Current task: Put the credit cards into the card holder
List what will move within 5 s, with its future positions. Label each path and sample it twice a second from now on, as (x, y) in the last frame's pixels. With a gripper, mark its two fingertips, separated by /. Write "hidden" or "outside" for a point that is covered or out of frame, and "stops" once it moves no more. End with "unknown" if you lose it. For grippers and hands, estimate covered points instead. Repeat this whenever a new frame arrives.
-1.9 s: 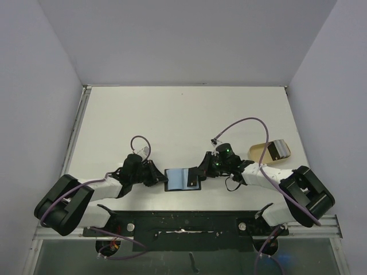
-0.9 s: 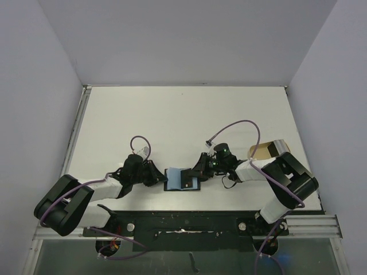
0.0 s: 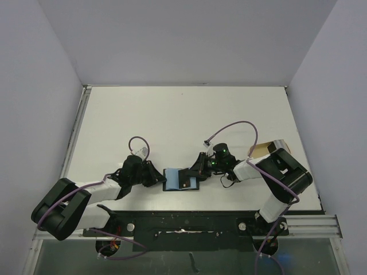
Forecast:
black credit card: (184, 178) (184, 178) (183, 180) (181, 181) (177, 181) (176, 181) (174, 181) (172, 180) stops
robot's right gripper: (186, 175)/(186, 175) (184, 174)/(185, 174) (185, 174)/(187, 175) (184, 178)/(187, 179) (177, 176)/(180, 177) (172, 174)/(174, 175) (177, 176)/(181, 177) (172, 179)/(175, 180) (180, 169)/(186, 169) (214, 142)/(224, 142) (255, 140)/(267, 140)

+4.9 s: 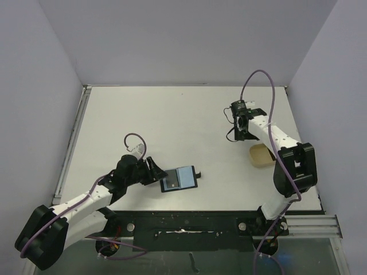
black credit card: (274, 151) (274, 151) (274, 151) (274, 151) (275, 151) (264, 148) (243, 142) (212, 143) (190, 155) (180, 161) (174, 166)
robot's left gripper: (162, 176)/(167, 175) (164, 175)/(169, 174) (164, 175)/(169, 174) (165, 174)/(169, 173) (164, 174)/(169, 173) (164, 174)/(169, 173) (163, 175)/(168, 174) (170, 167)/(174, 165) (176, 160)/(178, 159) (177, 158)/(177, 158) (171, 163)/(171, 163)
robot's right gripper: (245, 140)/(256, 140) (264, 144)/(276, 144) (273, 148)/(284, 148) (276, 149)/(282, 149) (278, 149)/(280, 148) (271, 145)/(271, 145) (258, 138)/(258, 138) (215, 141)/(215, 141) (193, 153)/(193, 153) (185, 158)/(186, 158) (190, 159)/(193, 160)

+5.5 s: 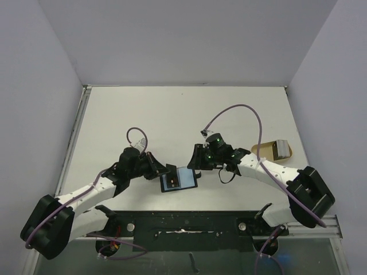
robot's left gripper: (170, 170)/(170, 170) (172, 175)/(172, 175) stops
robot's right gripper: (188, 167)/(193, 167) (193, 175)/(196, 175) (192, 174)/(196, 174) (190, 173)/(195, 172) (185, 168)/(191, 168) (188, 174)/(190, 173) stops

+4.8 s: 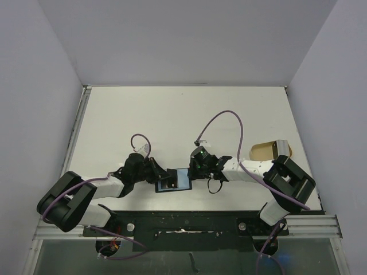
black credit card: (172, 179) (172, 179) (173, 180) (173, 181) (173, 181) (173, 182) (176, 182) (181, 182) stops
robot's left gripper: (170, 175)/(170, 175) (170, 176)/(170, 176) (170, 177)/(170, 177) (170, 178)/(170, 178) (168, 178)/(172, 176) (165, 177)/(169, 175) (170, 178)/(174, 176) (176, 180)/(180, 178) (174, 178)/(179, 176) (160, 175)/(166, 171) (158, 180)/(163, 176)
robot's right gripper: (188, 175)/(190, 175) (189, 176)/(190, 176) (189, 177)/(190, 177) (189, 178)/(190, 178) (189, 178)/(190, 178) (189, 179)/(190, 179) (189, 179)/(190, 179) (189, 179)/(190, 179) (194, 181)/(196, 181) (178, 178)/(180, 178) (171, 180)/(173, 180)

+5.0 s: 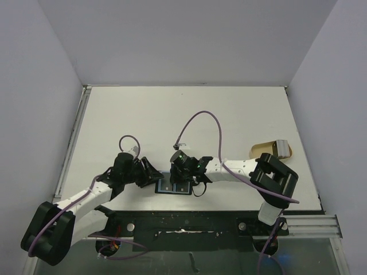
black credit card: (167, 182) (166, 182) (167, 182) (168, 182) (169, 182) (169, 182) (169, 182) (169, 182) (170, 182) (173, 182) (177, 182)
robot's left gripper: (158, 180)/(163, 176) (160, 179)/(165, 176) (160, 180)/(164, 176) (160, 180)/(164, 176) (160, 181)/(164, 178) (163, 179)/(166, 176) (163, 180)/(167, 176) (162, 180)/(166, 177) (163, 180)/(166, 177) (168, 181)/(170, 179) (176, 180)/(178, 179)
robot's right gripper: (171, 180)/(173, 180) (172, 181)/(172, 181) (173, 182)/(174, 182) (174, 182)/(175, 182) (175, 182)/(176, 182) (175, 183)/(176, 183) (176, 183)/(176, 183) (176, 183)/(176, 183) (176, 183)/(176, 183) (178, 181)/(181, 181) (193, 178)/(196, 178)

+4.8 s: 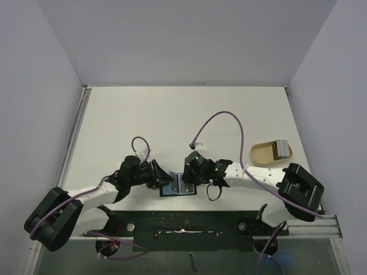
black credit card: (275, 150) (275, 150) (275, 150) hidden (275, 150) (275, 150) (276, 150) (276, 148) (276, 146) (246, 141) (207, 156)
robot's left gripper: (172, 182)/(174, 180) (178, 180)/(181, 178) (184, 181)/(187, 180) (178, 177)/(182, 176) (169, 177)/(174, 176) (168, 179)/(173, 178) (165, 178)/(170, 177) (165, 179)/(170, 178) (163, 179)/(168, 178) (157, 180)/(163, 178) (159, 184)/(164, 182)
robot's right gripper: (183, 179)/(186, 179) (199, 178)/(203, 179) (212, 165)/(217, 166) (244, 145)/(251, 146) (267, 146)/(278, 147) (275, 148)/(285, 148) (278, 149)/(284, 149) (282, 148)/(284, 148) (277, 144)/(277, 144) (252, 134)/(252, 134) (207, 152)/(207, 152)

